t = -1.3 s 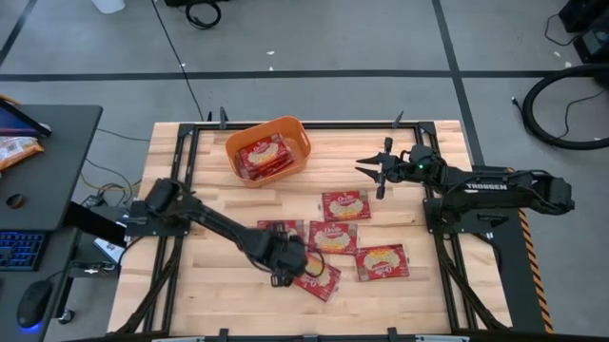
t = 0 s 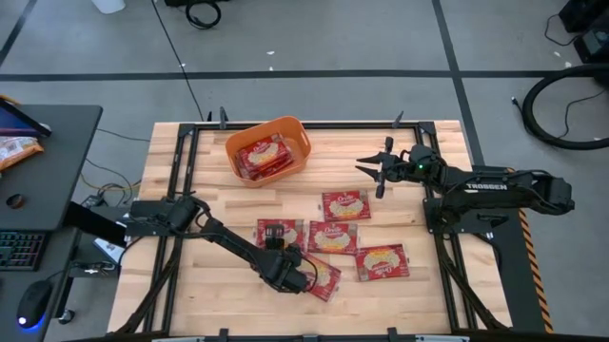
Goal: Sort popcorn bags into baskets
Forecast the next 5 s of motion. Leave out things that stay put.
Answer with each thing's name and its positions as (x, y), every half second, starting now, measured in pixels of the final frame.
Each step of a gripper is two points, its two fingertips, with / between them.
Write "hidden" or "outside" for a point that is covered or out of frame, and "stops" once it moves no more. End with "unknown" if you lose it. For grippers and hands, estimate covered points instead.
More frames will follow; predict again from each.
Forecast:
red popcorn bag: (280, 234) (275, 205) (270, 175) (265, 152) stops
red popcorn bag: (345, 205) (345, 205) (345, 205) (345, 205) (345, 205) (345, 205) (345, 205) (342, 205) (318, 203) (289, 201) (290, 200)
robot's left gripper: (277, 242)/(277, 248) (275, 233)/(275, 234) (275, 170)/(276, 171) (265, 143)/(266, 144) (269, 148)/(271, 155) (323, 165)/(324, 175) (329, 177)/(332, 186) (337, 196)/(338, 205) (296, 199)/(298, 208) (299, 203)/(304, 214) (293, 200)/(301, 214)

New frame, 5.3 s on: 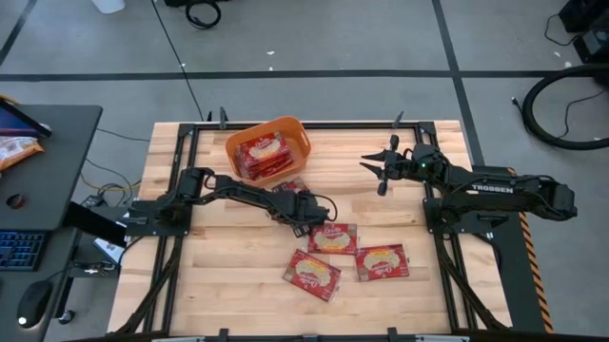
red popcorn bag: (290, 199) (290, 192) (288, 183) (278, 169) (268, 155) (262, 147) stops
red popcorn bag: (332, 237) (332, 237) (332, 237) (332, 237) (332, 237) (332, 237) (332, 237) (318, 225) (308, 214) (305, 209) (304, 206)
robot's left gripper: (289, 201)/(295, 213) (293, 212)/(294, 213) (293, 189)/(293, 189) (277, 160)/(278, 161) (271, 151)/(273, 157) (307, 184)/(309, 192) (331, 222)/(331, 234) (317, 224)/(318, 234) (301, 209)/(303, 218) (317, 204)/(324, 217) (309, 208)/(314, 222)

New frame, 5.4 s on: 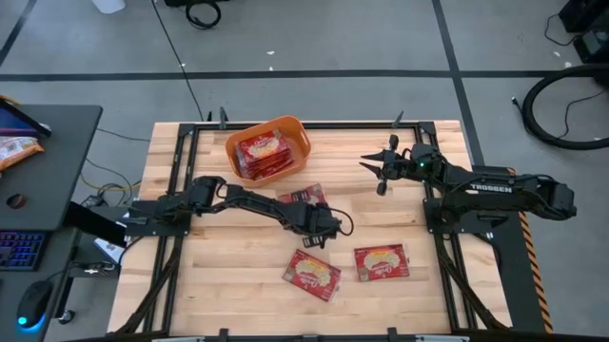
red popcorn bag: (303, 202) (299, 194) (277, 159) (263, 148) stops
red popcorn bag: (311, 275) (311, 275) (311, 275) (311, 275) (311, 275) (311, 275) (310, 259) (307, 230) (306, 220) (306, 218) (295, 199)
robot's left gripper: (308, 214)/(309, 217) (308, 207)/(308, 207) (291, 173)/(291, 173) (265, 145)/(265, 145) (275, 153)/(278, 163) (312, 220)/(311, 230) (305, 262)/(303, 272) (300, 209)/(302, 219) (307, 216)/(308, 231) (300, 220)/(298, 232) (300, 211)/(300, 212)

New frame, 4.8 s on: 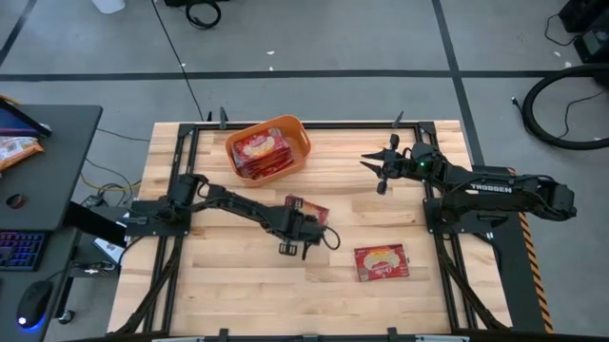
red popcorn bag: (304, 216) (280, 173) (262, 145) stops
red popcorn bag: (382, 262) (382, 262) (382, 262) (382, 262) (382, 262) (382, 262) (382, 262) (382, 262) (365, 251) (324, 208) (322, 208)
robot's left gripper: (296, 223)/(296, 224) (286, 178)/(286, 178) (255, 151)/(255, 151) (270, 141)/(274, 149) (271, 137)/(275, 144) (264, 141)/(268, 149) (251, 154)/(254, 162) (238, 161)/(241, 169) (228, 165)/(231, 173) (229, 171)/(231, 179) (234, 187)/(234, 195)
robot's right gripper: (360, 162)/(361, 156) (360, 162)/(361, 157) (360, 163)/(361, 157) (359, 164)/(361, 159) (352, 183)/(353, 178) (342, 195)/(342, 190) (351, 232)/(351, 226) (386, 265)/(389, 261) (370, 262)/(373, 258) (318, 222)/(319, 217) (324, 220)/(324, 209)

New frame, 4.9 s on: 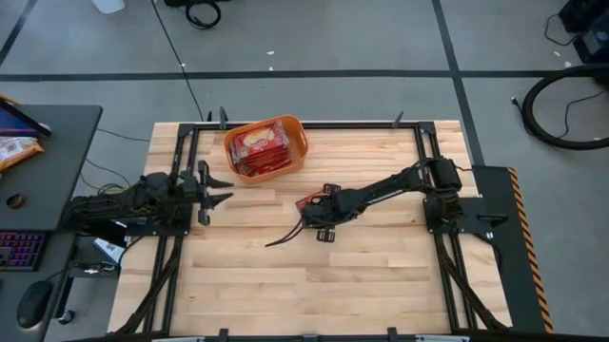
red popcorn bag: (322, 208) (322, 208) (321, 207) (322, 208) (312, 208) (275, 182) (257, 151) (256, 143) stops
robot's left gripper: (234, 183)/(234, 191) (237, 185)/(238, 191) (238, 198)/(238, 203) (238, 205)/(237, 209) (234, 215)/(232, 219) (226, 232)/(222, 235) (222, 234)/(219, 238) (231, 219)/(229, 223) (232, 218)/(230, 222) (239, 200)/(238, 204) (238, 194)/(238, 198)
robot's right gripper: (323, 219)/(324, 210) (333, 226)/(331, 213) (333, 221)/(331, 210) (334, 223)/(332, 214) (325, 216)/(325, 216) (289, 193)/(289, 193) (266, 155)/(266, 155) (269, 144)/(269, 143) (278, 142)/(280, 135) (294, 172)/(296, 165) (310, 179)/(313, 173)

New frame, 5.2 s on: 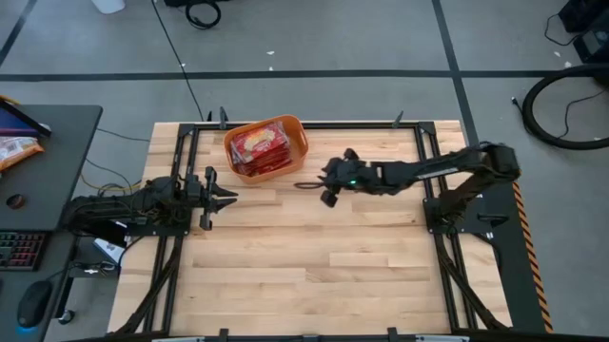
robot's left gripper: (238, 194)/(238, 199) (237, 181)/(237, 184) stops
robot's right gripper: (318, 177)/(322, 171) (343, 169)/(346, 163) (361, 169)/(364, 164) (376, 174)/(376, 168) (382, 176)/(382, 170) stops

